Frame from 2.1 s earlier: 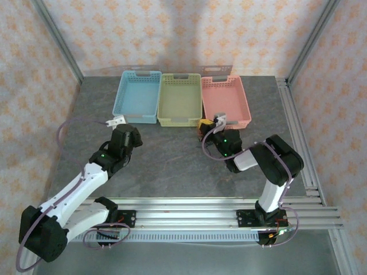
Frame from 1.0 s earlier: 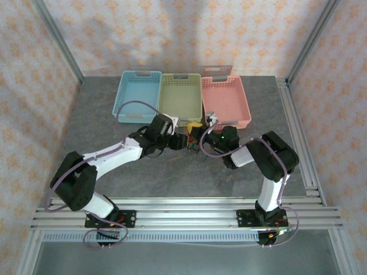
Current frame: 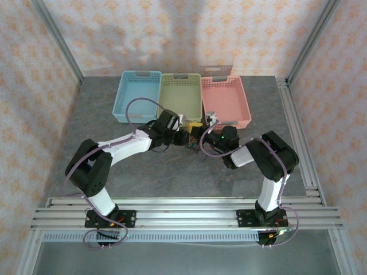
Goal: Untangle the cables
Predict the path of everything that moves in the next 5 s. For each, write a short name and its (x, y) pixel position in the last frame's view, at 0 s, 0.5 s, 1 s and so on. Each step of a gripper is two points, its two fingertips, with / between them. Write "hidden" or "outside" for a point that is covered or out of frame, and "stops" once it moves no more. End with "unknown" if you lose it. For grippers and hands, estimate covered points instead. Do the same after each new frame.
red cable: (192, 140) (191, 139) (188, 135) (186, 124) (192, 124) (197, 123) (204, 121) (213, 118) (210, 107) (199, 92) (187, 76)
black cable: (195, 147) (194, 146) (183, 141) (179, 131) (174, 137) (169, 144) (156, 148) (137, 152) (133, 152) stops
orange cable: (192, 142) (190, 140) (180, 136) (163, 123) (154, 125) (144, 127) hidden hidden hidden hidden hidden
green tangled cable bundle: (193, 144) (192, 144) (182, 137) (170, 125) (165, 128) (160, 132) hidden hidden hidden hidden hidden
robot's left gripper: (183, 137)/(188, 138) (185, 137)/(185, 137) (170, 129)/(170, 129) (141, 124)/(141, 124) (128, 125)/(128, 125) (118, 127)/(118, 127) (107, 129)/(107, 129) (114, 130)/(114, 130) (119, 129)/(119, 129) stops
robot's right gripper: (189, 125)/(189, 125) (189, 125)/(189, 125) (203, 121)/(203, 121) (210, 118)/(210, 118) (218, 117)/(218, 117) (230, 118)/(231, 118) (244, 120)/(244, 120) (240, 119)/(240, 119) (223, 107)/(223, 107) (217, 74)/(217, 74) (201, 54)/(201, 54)

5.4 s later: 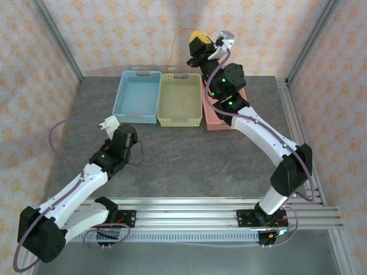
red cable: (177, 63) (169, 54) (156, 65) (146, 63) (145, 58) (142, 54) (141, 73) (141, 87) (141, 68) (141, 63) (140, 76)
robot's right gripper: (194, 33)/(194, 33) (180, 22)/(181, 22) (161, 32)/(161, 32) (155, 47)/(155, 47) (149, 19)/(149, 19) (150, 25)/(150, 25) (148, 50)/(148, 50) (148, 80)/(148, 80) (150, 23)/(150, 23) (142, 45)/(142, 45) (144, 76)/(144, 76)

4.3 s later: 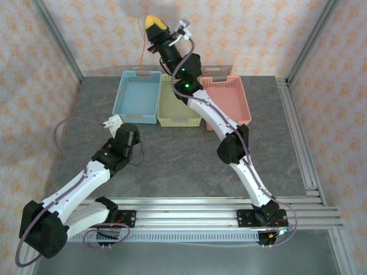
red cable: (141, 57) (140, 71) (140, 84) (139, 95) (138, 102) stops
robot's left gripper: (125, 129)/(125, 129) (125, 129)/(125, 129) (125, 129)/(125, 129) (125, 129)/(125, 129) (124, 129)/(124, 129) (111, 130)/(111, 130) (110, 130)/(110, 130) (111, 130)/(111, 130) (111, 131)/(111, 131) (112, 131)/(112, 131) (115, 132)/(115, 132)
robot's right gripper: (148, 18)/(148, 18) (144, 75)/(144, 75) (142, 64)/(142, 64) (144, 83)/(150, 82) (149, 82)/(154, 79) (147, 112)/(152, 110) (139, 118)/(144, 118) (133, 119)/(139, 120) (131, 123)/(137, 124) (129, 123)/(130, 123) (132, 115)/(132, 115)

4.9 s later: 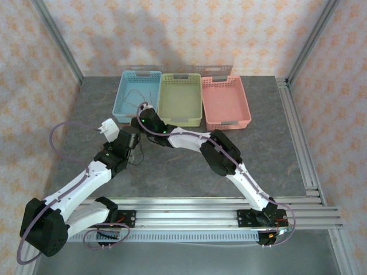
black cable: (133, 152) (133, 152) (133, 152) (133, 152) (141, 155) (153, 156) (159, 154) stops
orange cable: hidden (113, 149) (113, 149) (114, 148) (137, 152) (158, 152) (163, 148) stops
robot's left gripper: (115, 132)/(115, 132) (119, 131)/(119, 131) (123, 130)/(123, 130) (136, 128)/(136, 128) (161, 131)/(161, 131) (174, 133)/(174, 133) (152, 125)/(152, 125) (151, 127)/(151, 127) stops
robot's right gripper: (132, 121)/(132, 121) (136, 88)/(136, 88) (137, 97)/(144, 98) (165, 102)/(172, 100) (167, 130)/(171, 125) (174, 127)/(180, 122) (178, 127)/(184, 121) (169, 135)/(173, 128) (163, 141)/(166, 133) (163, 143)/(166, 134) (163, 144)/(166, 136)

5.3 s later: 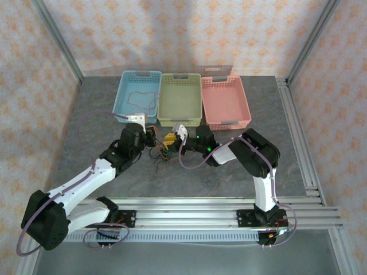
black cable: (159, 154) (171, 145) (182, 138) (186, 139) (185, 139) (185, 139) (185, 139) (190, 139) (197, 141) (204, 142) (204, 144)
orange cable: (163, 151) (174, 133) (183, 118) (184, 117) (181, 117) (181, 116) (182, 115) (192, 115) (208, 113) (224, 112) (225, 115)
green tangled cable bundle: (165, 155) (175, 144) (185, 134) (186, 133) (185, 133) (185, 133) (185, 133) (192, 134) (203, 136) (214, 138) (210, 139)
robot's left gripper: (152, 128)/(152, 128) (145, 128)/(159, 128) (156, 128)/(169, 128) (170, 134)/(181, 136) (174, 137)/(184, 138) (176, 137)/(185, 138) (181, 137)/(181, 137) (150, 129)/(150, 129) (118, 127)/(118, 127) (131, 128)/(131, 128) (163, 130)/(173, 130)
robot's right gripper: (164, 143)/(165, 139) (178, 126)/(179, 126) (189, 117)/(189, 117) (187, 116)/(187, 116) (183, 119)/(183, 119) (182, 119)/(182, 119) (182, 119)/(182, 119) (204, 113)/(204, 113) (230, 110)/(230, 110) (226, 106)/(226, 106) (215, 109)/(215, 109)

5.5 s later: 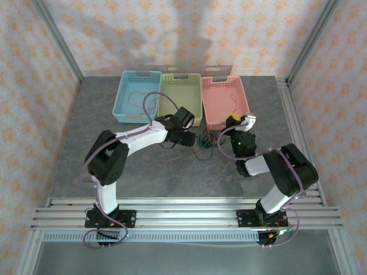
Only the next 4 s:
black cable: (203, 146) (202, 146) (190, 142) (171, 136) (122, 139) (119, 142) (135, 149) (152, 157) (162, 162)
orange cable: (227, 117) (227, 117) (227, 120) (228, 124) (241, 122) (259, 122) (262, 124) (265, 125) (267, 126)
green tangled cable bundle: (206, 139) (206, 139) (205, 140) (203, 142) (190, 133) (194, 138) (198, 144) (203, 150) (205, 154)
robot's left gripper: (181, 138)/(191, 140) (186, 140)/(194, 141) (189, 142)/(189, 142) (127, 130)/(127, 130) (78, 141)/(78, 141) (60, 143)/(60, 143) (41, 139)/(41, 138) (54, 136)/(54, 136) (88, 139)/(103, 132)
robot's right gripper: (232, 113)/(232, 113) (232, 113)/(232, 113) (232, 113)/(232, 113) (241, 115)/(241, 115) (254, 120)/(254, 121) (264, 125)/(264, 125) (268, 126)/(268, 126) stops

